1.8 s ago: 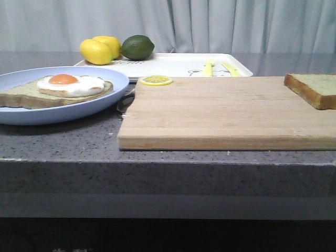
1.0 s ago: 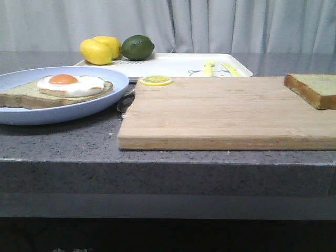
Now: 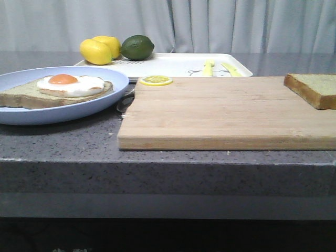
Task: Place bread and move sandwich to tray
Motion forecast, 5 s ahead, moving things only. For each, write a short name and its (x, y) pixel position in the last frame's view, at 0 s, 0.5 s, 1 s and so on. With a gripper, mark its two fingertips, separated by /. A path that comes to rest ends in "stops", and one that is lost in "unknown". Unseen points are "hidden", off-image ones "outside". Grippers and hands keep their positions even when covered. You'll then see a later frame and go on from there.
plain bread slice: (321, 91) (321, 91) (321, 91) (321, 91) (321, 91) (321, 91) (319, 91) (315, 64) hidden hidden (52, 71)
robot's right gripper: outside outside outside outside outside outside outside outside outside outside (100, 51)/(108, 64)

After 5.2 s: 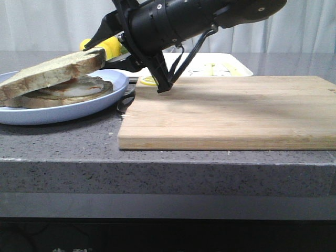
plain bread slice: (50, 74) (51, 74) (54, 76) (54, 76) (54, 76) (54, 76) (54, 76) (54, 76) (46, 70) (52, 27) (104, 4)
light blue plate: (50, 97) (50, 97) (50, 97) (50, 97) (50, 97) (50, 97) (50, 97) (50, 97) (41, 93) (51, 52) (102, 20)
bread slice with fried egg: (57, 92) (57, 92) (57, 92) (57, 92) (57, 92) (57, 92) (57, 92) (57, 92) (49, 90) (56, 50) (107, 18)
robot's left gripper: outside outside outside outside outside outside outside outside outside outside (69, 9)/(71, 8)
robot's right gripper: (98, 49)/(109, 67) (149, 7)/(162, 28) outside outside outside outside outside outside outside outside outside

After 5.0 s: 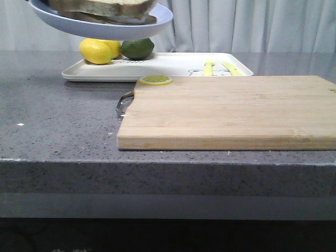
plain bread slice: (102, 3) (126, 22) (149, 41) (155, 47) stops
light blue plate: (101, 19) (124, 38) (147, 56) (152, 62) stops
bread slice with fried egg: (106, 17) (128, 35) (151, 53) (156, 59) stops
robot's left gripper: (64, 8)/(66, 7) (112, 40)/(114, 39) (117, 60)/(118, 59) (110, 58)/(125, 46) (121, 26)/(122, 24) outside outside outside outside outside outside

